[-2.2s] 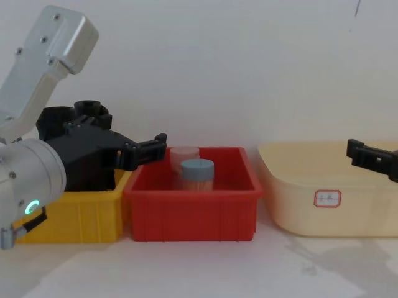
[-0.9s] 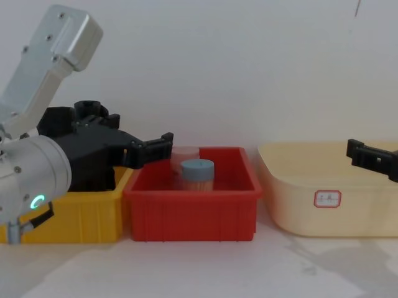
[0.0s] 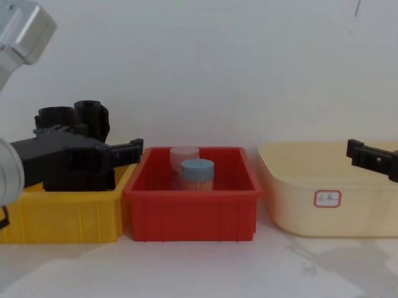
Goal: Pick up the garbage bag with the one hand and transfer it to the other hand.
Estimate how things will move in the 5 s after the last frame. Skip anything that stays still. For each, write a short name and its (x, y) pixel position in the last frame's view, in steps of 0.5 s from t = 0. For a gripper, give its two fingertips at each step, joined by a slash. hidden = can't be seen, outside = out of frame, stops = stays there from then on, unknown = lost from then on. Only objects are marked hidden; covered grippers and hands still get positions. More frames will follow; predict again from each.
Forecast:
black garbage bag roll: (61, 165) (61, 165) (61, 165) (61, 165) (61, 165) (61, 165) (61, 165) (61, 165) (71, 166) (89, 166) (96, 164)
left gripper: (139, 151)/(83, 133) (126, 150)/(73, 135) (115, 150)/(60, 136) (101, 150)/(45, 137) (78, 150)/(23, 137) (65, 153)/(12, 140) (71, 152)/(24, 140) (85, 151)/(43, 139) (104, 155)/(71, 145) (116, 161)/(93, 152) (122, 158)/(103, 150)

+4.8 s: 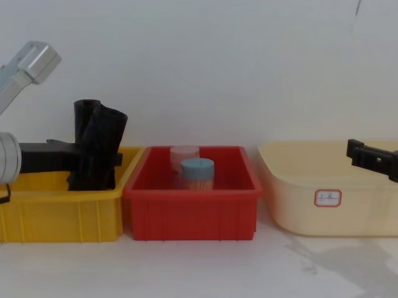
black garbage bag roll: (93, 166) (102, 162) (112, 129) (136, 83) (184, 55) (209, 47) (217, 43) stops
left gripper: (119, 160)/(99, 152) (127, 156)/(108, 147) (137, 124)/(117, 113) (159, 80)/(139, 70) (204, 48)/(186, 44) (230, 37)/(212, 35) (238, 33)/(220, 32) (240, 32)/(222, 31) stops
right gripper: (351, 149)/(397, 138) (351, 149)/(397, 138) (351, 149)/(397, 138) (351, 149)/(397, 138) (351, 149)/(397, 138) (351, 149)/(397, 138) (351, 149)/(397, 138) (344, 147)/(397, 137) (304, 126)/(357, 116) (269, 111)/(321, 101) (237, 98)/(287, 88)

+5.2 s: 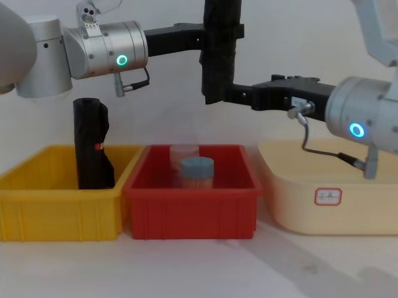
black garbage bag roll: (220, 43) (220, 43) (220, 43) (220, 43) (220, 43) (220, 43) (219, 43) (219, 43) (219, 42) (224, 44) (232, 48)
left gripper: (241, 31)/(222, 31) (241, 31)/(222, 31) (241, 31)/(222, 31) (241, 31)/(222, 31) (241, 31)/(222, 31) (241, 31)/(222, 31) (241, 31)/(222, 31) (243, 32)/(221, 31) (246, 32)/(219, 30) (249, 30)/(216, 27) (247, 24)/(214, 21)
right gripper: (224, 93)/(274, 83) (213, 90)/(262, 81) (202, 86)/(250, 79) (196, 84)/(242, 78) (193, 81)/(236, 77) (187, 77)/(229, 75) (189, 75)/(221, 74) (191, 74)/(218, 74) (193, 74)/(217, 74) (198, 76)/(221, 76) (206, 81)/(229, 80)

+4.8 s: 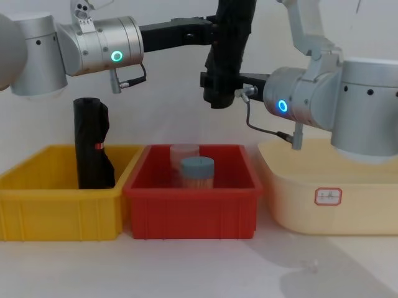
black garbage bag roll: (229, 48) (236, 48) (246, 37) (280, 29) (324, 46) (334, 161) stops
left gripper: (248, 26)/(213, 24) (244, 20)/(215, 17) (233, 17)/(198, 16) (189, 21)/(155, 17) (148, 27)/(108, 21) (111, 34)/(65, 24) (92, 36)/(42, 23) (73, 38)/(20, 23) (67, 39)/(13, 22) stops
right gripper: (203, 80)/(226, 79) (210, 81)/(233, 81) (221, 71)/(243, 71) (256, 64)/(278, 63) (297, 80)/(319, 78) (312, 109)/(334, 107) (316, 114)/(338, 111) (319, 120)/(342, 115) (321, 128)/(356, 112) (297, 125)/(334, 102) (252, 121)/(287, 99)

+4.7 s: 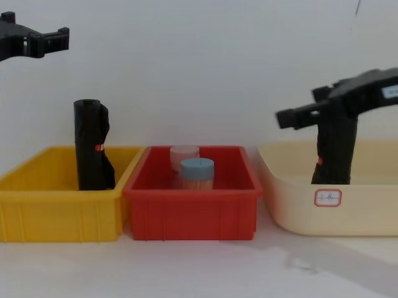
toothpick jar with blue lid: (197, 187) (197, 187) (197, 187) (197, 187) (197, 187) (197, 187) (197, 187) (195, 178) (193, 163) (223, 112) (262, 51)
right gripper: (280, 120)/(315, 96) (233, 122)/(268, 101) (185, 124)/(221, 107) (169, 137)/(201, 121) (162, 150)/(190, 134) (167, 159)/(192, 144) (173, 172)/(195, 157) (175, 166)/(194, 153) (176, 145)/(193, 136) (209, 91)/(225, 85) (250, 30)/(266, 25)

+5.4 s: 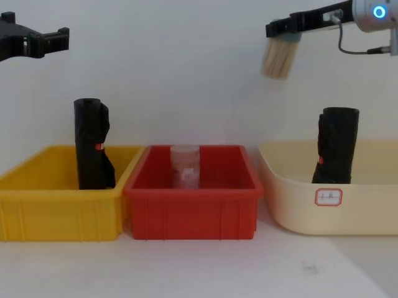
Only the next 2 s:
toothpick jar with blue lid: (281, 50) (291, 70) (297, 161) (305, 177) (303, 179)
right gripper: (269, 30)/(285, 25) (278, 52)/(294, 47) (289, 62)/(318, 51) (297, 50)/(334, 43) (304, 52)/(337, 53)

